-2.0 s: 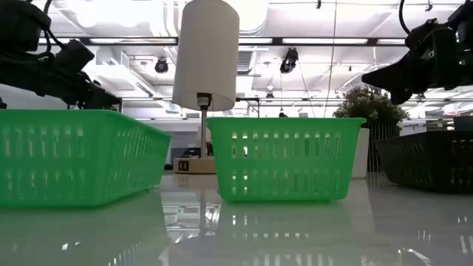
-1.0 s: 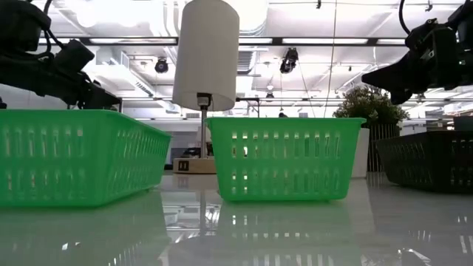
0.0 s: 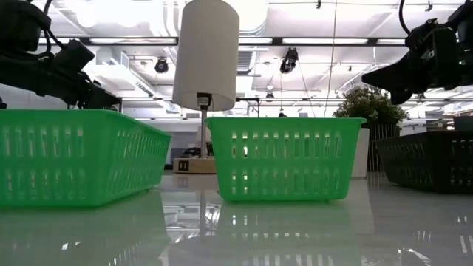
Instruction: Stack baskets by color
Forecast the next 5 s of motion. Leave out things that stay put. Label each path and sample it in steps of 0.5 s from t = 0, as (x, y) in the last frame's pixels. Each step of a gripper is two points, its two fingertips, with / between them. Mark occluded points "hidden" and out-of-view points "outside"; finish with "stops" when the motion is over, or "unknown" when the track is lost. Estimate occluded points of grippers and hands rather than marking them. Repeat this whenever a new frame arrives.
robot's left gripper: (114, 102)/(118, 105) (114, 102)/(118, 105) (114, 102)/(118, 105) (114, 102)/(118, 105) (114, 102)/(118, 105) (114, 102)/(118, 105) (134, 74)/(135, 70) outside (136, 12)/(132, 3) (150, 24)/(146, 15) (152, 27)/(149, 18)
robot's right gripper: (362, 91)/(362, 91) (362, 91)/(362, 91) (362, 91)/(362, 91) (362, 91)/(362, 91) (360, 91)/(360, 91) (358, 91)/(358, 91) (358, 55)/(358, 55) (356, 19)/(356, 19) (317, 11)/(317, 11) (282, 55)/(282, 55) (311, 89)/(311, 89)

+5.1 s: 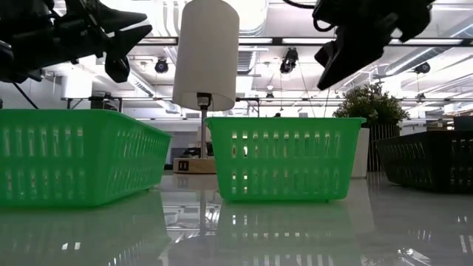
green slotted plastic basket: (285, 158) (285, 158) (279, 151) (274, 143) (248, 119) (204, 77) (160, 35) (120, 29) (83, 46) (78, 126) (74, 129)
robot's left gripper: (152, 26)/(149, 18) outside outside outside outside stops
robot's right gripper: (319, 87)/(319, 87) (294, 75)/(288, 81) (260, 131)/(258, 129) (254, 143)/(254, 141) (248, 153)/(248, 153) (234, 100)/(234, 100) (187, 44)/(187, 44) (149, 13)/(149, 13) (151, 57)/(151, 57) (152, 62)/(154, 66) (152, 35)/(156, 45)

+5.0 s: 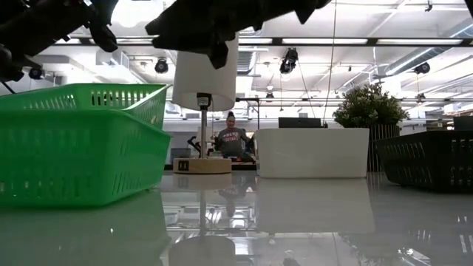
green slotted plastic basket: (74, 129) (71, 134) (65, 142) stops
green slotted plastic basket: (76, 159) (72, 159) (65, 160) stops
white plastic bin with handles: hidden hidden hidden hidden hidden hidden hidden hidden hidden (118, 72) (114, 96)
robot's left gripper: outside outside outside (149, 70)/(149, 67) (61, 102)/(61, 102) (58, 112)/(49, 109) (75, 130)/(55, 131) (73, 132)/(70, 132) (73, 80)/(73, 80) (84, 61)/(84, 61) (81, 80)/(81, 80)
robot's right gripper: (152, 35)/(156, 45) (131, 85)/(131, 85) (184, 27)/(184, 27) (278, 33)/(278, 33) (310, 17)/(310, 17) (320, 11)/(320, 11) (322, 18)/(322, 18) stops

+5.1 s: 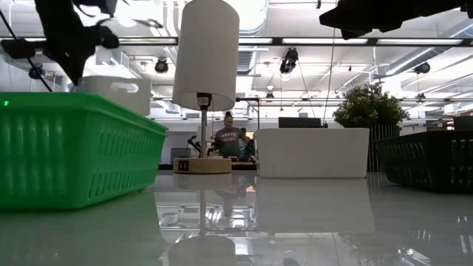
white plastic bin with handles: (112, 102) (111, 120) (111, 121) (112, 122) (114, 124) (116, 126) (119, 128) stops
robot's left gripper: (78, 84)/(78, 84) (80, 98)/(80, 98) (78, 100)/(78, 100) (81, 99)/(76, 100) (87, 95)/(78, 97) (93, 88)/(84, 90) (126, 72)/(125, 76) (145, 68)/(148, 66) (135, 89)/(146, 86) (143, 106)/(155, 104) (144, 110)/(149, 109)
robot's right gripper: (321, 20)/(321, 20) (321, 20)/(321, 20) (320, 19)/(320, 19) (320, 19)/(320, 19) (320, 19)/(320, 19) (320, 19)/(320, 19) (320, 21)/(320, 21) (324, 30)/(324, 30) (328, 41)/(327, 41) (332, 35)/(332, 35) (332, 36)/(332, 36)

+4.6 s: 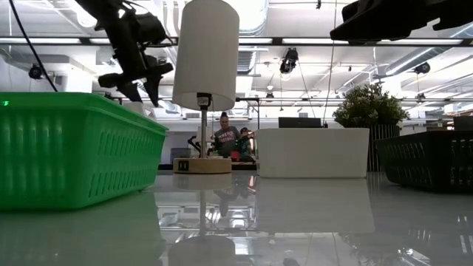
white plastic bin with handles: (120, 129) (121, 128) (123, 125) (118, 111) (89, 104) hidden hidden hidden hidden hidden hidden
robot's left gripper: (143, 108)/(155, 106) (145, 110)/(148, 109) (146, 108)/(147, 108) (137, 82)/(137, 82) (81, 86)/(81, 86) (88, 98)/(88, 98) (92, 103)/(92, 103) (91, 108)/(91, 108) (90, 107)/(88, 108) (92, 105)/(87, 108) (109, 90)/(106, 93)

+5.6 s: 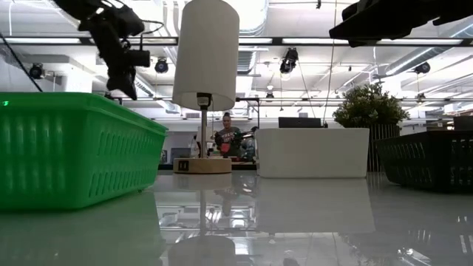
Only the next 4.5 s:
robot's left gripper: (135, 98)/(135, 98) (122, 107)/(121, 112) (127, 105)/(125, 112) (134, 95)/(132, 98) (131, 109)/(129, 111) (136, 114)/(134, 116) (136, 122)/(135, 125) (135, 124)/(135, 124) (140, 112)/(140, 112) (143, 109)/(143, 109)
robot's right gripper: (331, 34)/(331, 34) (327, 37)/(327, 37) (326, 43)/(326, 43) (332, 43)/(332, 43) stops

